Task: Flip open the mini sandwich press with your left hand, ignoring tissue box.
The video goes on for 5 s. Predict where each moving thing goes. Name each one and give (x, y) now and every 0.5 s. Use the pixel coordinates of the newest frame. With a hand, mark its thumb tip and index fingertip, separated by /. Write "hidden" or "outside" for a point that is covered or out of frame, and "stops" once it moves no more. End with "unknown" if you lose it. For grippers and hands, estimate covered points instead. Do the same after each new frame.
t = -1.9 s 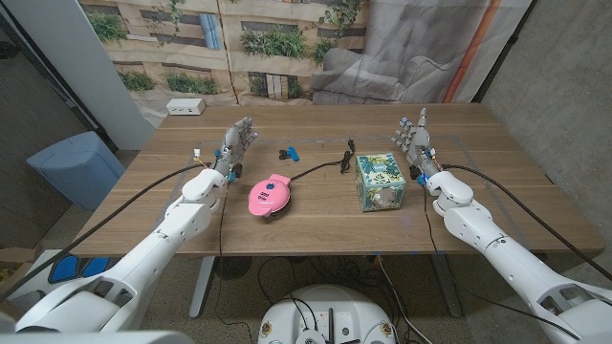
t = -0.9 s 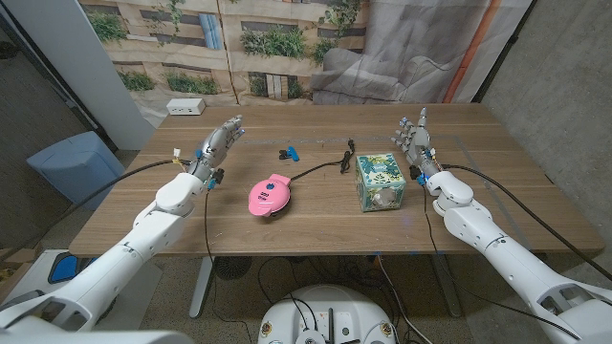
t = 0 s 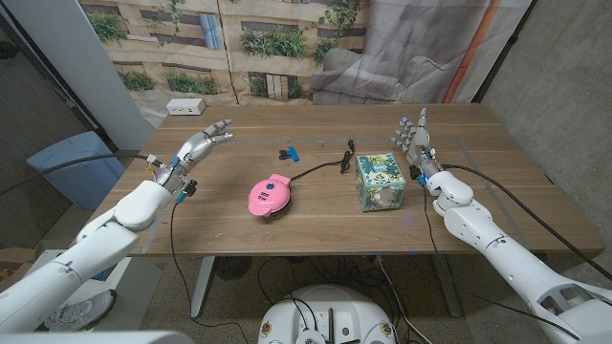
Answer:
left hand: (232, 136)/(230, 120) (233, 149)/(233, 125) (235, 164)/(237, 139) (240, 181)/(246, 149) (241, 191)/(247, 157) (241, 200)/(249, 165) (243, 209)/(251, 173) (247, 215)/(255, 180) (252, 215)/(259, 182) (255, 215)/(262, 183) (257, 215)/(266, 183)

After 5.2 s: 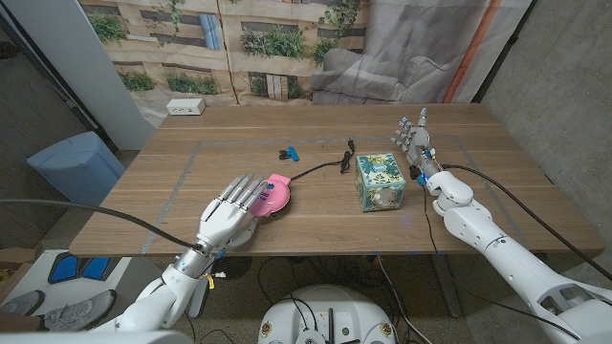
pink mini sandwich press: (270, 196) (270, 196) (271, 194) (271, 194) (271, 193) (272, 193) (272, 191) (272, 190) (273, 188) stops
left hand: (258, 215)/(267, 183) (258, 213)/(267, 181) (259, 210)/(267, 178) (258, 205)/(266, 173) (259, 198)/(268, 166) (262, 192)/(270, 159) (264, 187)/(272, 154) (266, 180)/(273, 149) (270, 175)/(276, 144) (274, 170)/(281, 142) (279, 167)/(285, 140)

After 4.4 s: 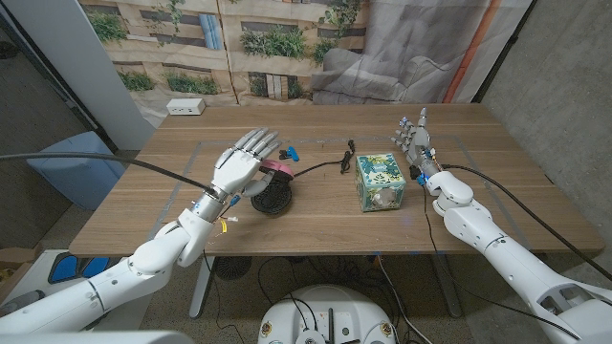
left hand: (274, 171)/(280, 142) (278, 168)/(285, 140) (282, 163)/(287, 137) (286, 162)/(292, 136) (290, 163)/(296, 137) (294, 163)/(298, 139) (291, 161)/(294, 136) (283, 158)/(284, 131) (274, 151)/(272, 123) (266, 140)/(259, 118) (261, 133)/(251, 115)

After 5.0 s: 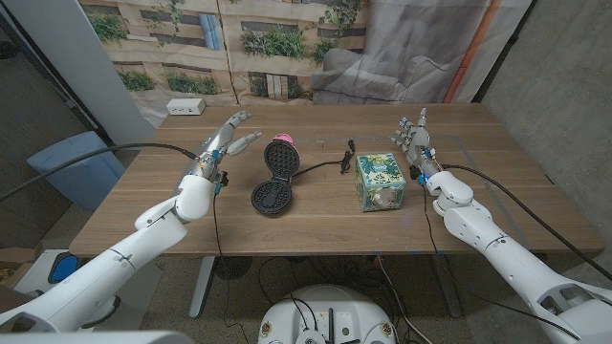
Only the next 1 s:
left hand: (261, 133)/(251, 115) (255, 128)/(246, 115) (250, 124)/(240, 117)

